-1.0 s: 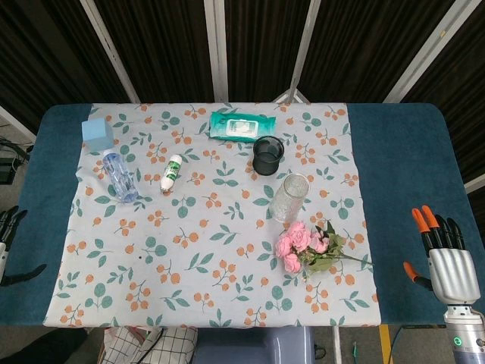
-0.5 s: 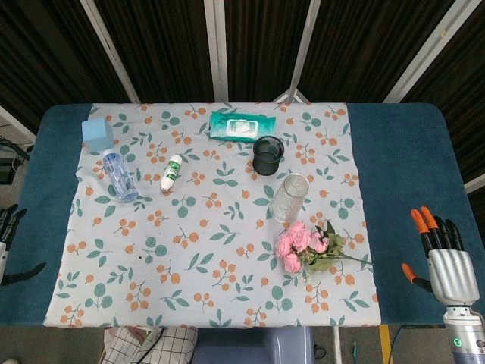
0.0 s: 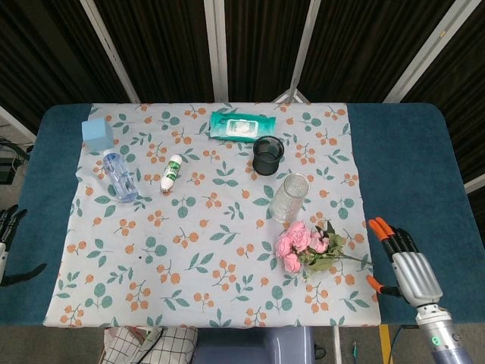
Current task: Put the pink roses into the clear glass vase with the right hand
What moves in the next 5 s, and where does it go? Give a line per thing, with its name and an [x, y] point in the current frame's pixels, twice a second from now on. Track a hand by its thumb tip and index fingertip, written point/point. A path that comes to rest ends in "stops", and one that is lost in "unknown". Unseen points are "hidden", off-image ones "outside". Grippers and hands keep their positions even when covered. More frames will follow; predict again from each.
pink rose bouquet: [311, 248] [311, 248] [311, 248] [312, 257] [327, 231] [399, 156] [362, 130] [336, 120] [331, 138] [325, 156] [319, 154]
left robot hand: [46, 265]/[26, 210] [45, 265]/[25, 210] [45, 265]/[26, 210] [46, 265]/[27, 211] [47, 266]/[28, 212] [49, 265]/[30, 211] [48, 265]/[30, 211] [49, 265]/[30, 212] [51, 267]/[33, 212] stops
right robot hand: [368, 277]/[371, 221] [317, 277]/[308, 227] [307, 268]/[301, 223] [308, 265]/[305, 240] [330, 229]/[325, 206] [390, 164]/[397, 157] [355, 136]/[362, 131] [329, 124]/[337, 121] [324, 141]/[332, 136] [320, 162]/[328, 156] [314, 160]/[322, 154]

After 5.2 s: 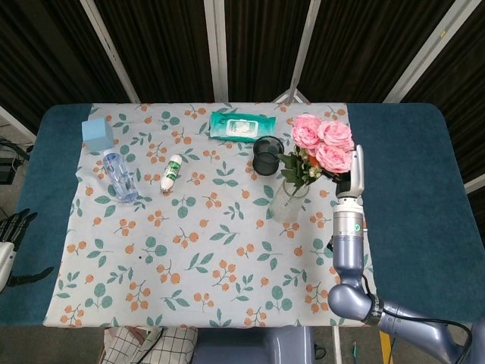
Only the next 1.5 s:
pink rose bouquet: [316, 152] [308, 160] [300, 166] [291, 172]
right robot hand: [311, 157]/[319, 152] [304, 165]/[312, 158] [300, 178]/[313, 140] [298, 193]/[318, 132]

